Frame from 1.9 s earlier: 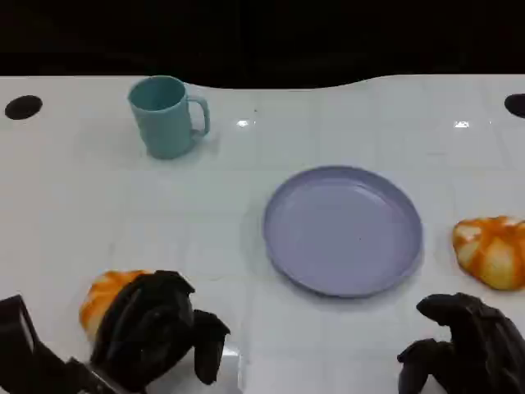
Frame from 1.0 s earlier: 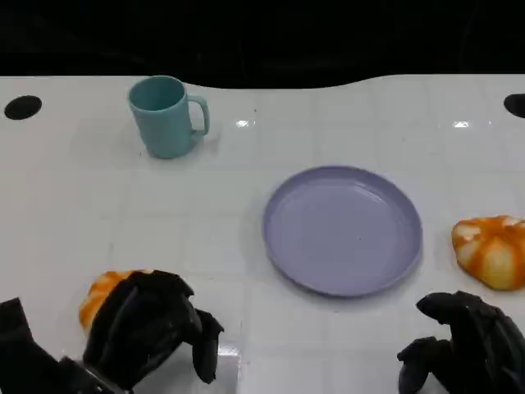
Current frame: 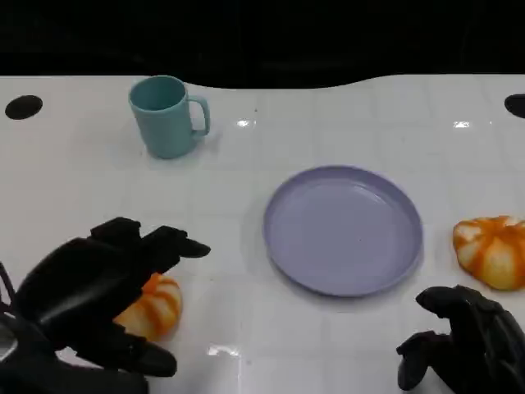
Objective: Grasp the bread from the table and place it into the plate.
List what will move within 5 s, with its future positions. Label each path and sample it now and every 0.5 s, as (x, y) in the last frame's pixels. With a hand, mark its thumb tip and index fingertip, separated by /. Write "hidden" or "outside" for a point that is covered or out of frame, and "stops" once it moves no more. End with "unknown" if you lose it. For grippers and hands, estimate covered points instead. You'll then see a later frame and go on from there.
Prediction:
orange striped bread: (130, 311) (130, 311) (130, 311) (131, 294) (127, 288) (137, 283) (148, 279) (152, 277) (152, 277) (151, 277) (146, 277)
left robot hand: (172, 367)/(207, 250) (148, 363)/(183, 257) (133, 351)/(163, 271) (135, 327)/(160, 266) (142, 304)/(149, 268) (146, 283)/(152, 260) (151, 261)/(155, 253) (155, 259)/(166, 234) (148, 312)/(184, 200) (142, 319)/(177, 229) (144, 311)/(170, 243)

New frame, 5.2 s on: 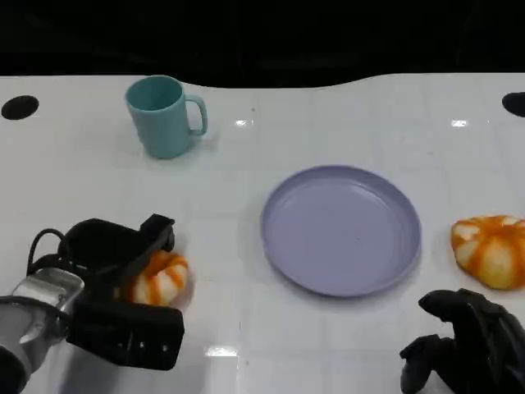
orange striped bread: (144, 277) (137, 272) (160, 223) (214, 167) (281, 162) (321, 182) (331, 211) (341, 240) (343, 245) stops
left robot hand: (145, 308)/(167, 248) (152, 302)/(163, 247) (181, 254)/(185, 197) (233, 200)/(238, 139) (296, 195)/(304, 133) (328, 209)/(344, 143) (322, 217)/(352, 142) (317, 226)/(361, 141) (293, 267)/(323, 193) (265, 317)/(273, 258) (236, 367)/(224, 323)

